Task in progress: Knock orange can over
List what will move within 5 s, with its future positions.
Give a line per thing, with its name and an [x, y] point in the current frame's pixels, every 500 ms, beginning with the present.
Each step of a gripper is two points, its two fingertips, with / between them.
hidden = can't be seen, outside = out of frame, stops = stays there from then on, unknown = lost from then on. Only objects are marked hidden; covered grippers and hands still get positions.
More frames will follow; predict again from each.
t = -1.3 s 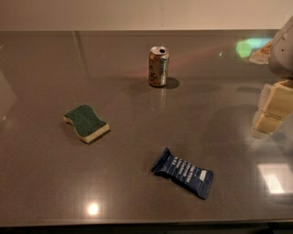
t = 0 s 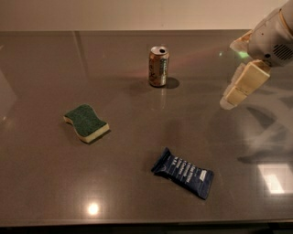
orange can: [158, 67] [158, 67] [158, 67] [158, 67] [158, 67] [159, 66] [163, 63] [166, 60] [174, 56] [189, 68] [202, 80]
robot gripper: [224, 106]/[232, 45] [201, 92]/[216, 41] [180, 81]/[200, 39] [162, 74]/[186, 39] [152, 72]/[179, 41] [149, 69]/[173, 43] [152, 64]/[170, 45] [156, 60]/[166, 46] [164, 58]/[172, 44] [179, 70]/[185, 55] [192, 84]/[195, 66]

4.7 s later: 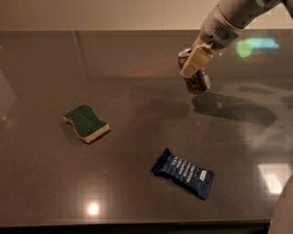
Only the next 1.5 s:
orange can: [194, 72] [204, 82] [208, 87] [208, 87]
robot gripper: [184, 75]/[189, 58] [193, 85]/[197, 68] [198, 90]/[201, 73] [197, 90]/[199, 73]

